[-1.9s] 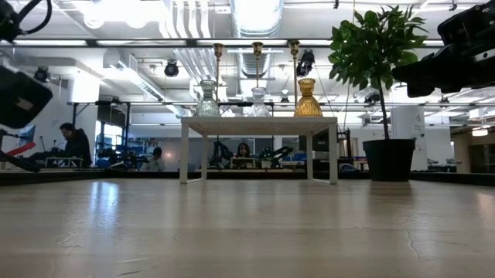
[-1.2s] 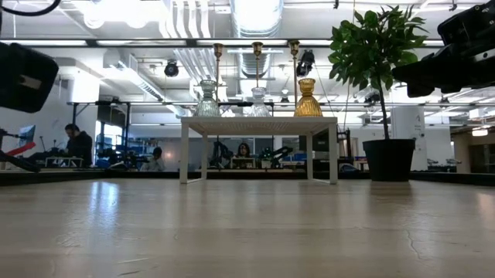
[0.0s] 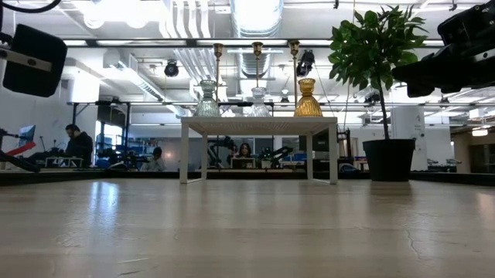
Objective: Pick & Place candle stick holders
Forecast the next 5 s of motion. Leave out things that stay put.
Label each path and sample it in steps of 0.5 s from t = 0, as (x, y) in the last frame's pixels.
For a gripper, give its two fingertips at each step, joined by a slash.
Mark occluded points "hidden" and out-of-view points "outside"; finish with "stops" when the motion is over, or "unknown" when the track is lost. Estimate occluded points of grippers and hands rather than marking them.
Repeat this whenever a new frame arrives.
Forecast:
brass candlestick holder: hidden (2, 113) (128, 75) (226, 72) (275, 62) (259, 40) (252, 48) (257, 62) (258, 69) (259, 74) (259, 75)
robot's left gripper: outside outside (147, 35)/(145, 33) (245, 46)/(244, 45) (286, 55)/(287, 54) (267, 30)/(268, 30) (254, 45)/(255, 45) (263, 59)/(264, 59) (260, 67)/(261, 66) (262, 74)/(263, 73) (261, 77)/(262, 76)

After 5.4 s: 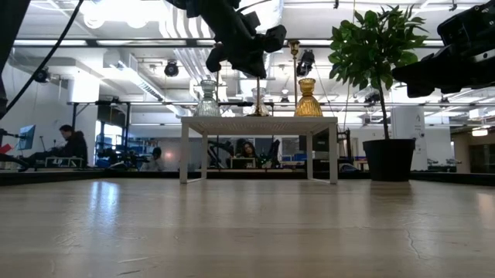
robot's left gripper: (262, 77)/(263, 76) (260, 80)/(264, 79) (259, 81)/(264, 79) (256, 82)/(267, 79) (250, 79)/(262, 76) (252, 76)/(263, 72) (240, 58)/(252, 52) (226, 11)/(235, 1) outside outside outside

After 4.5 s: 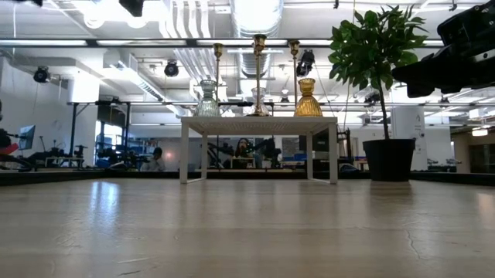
robot's left gripper: outside outside (115, 54)/(114, 54) (119, 68)/(118, 68) stops

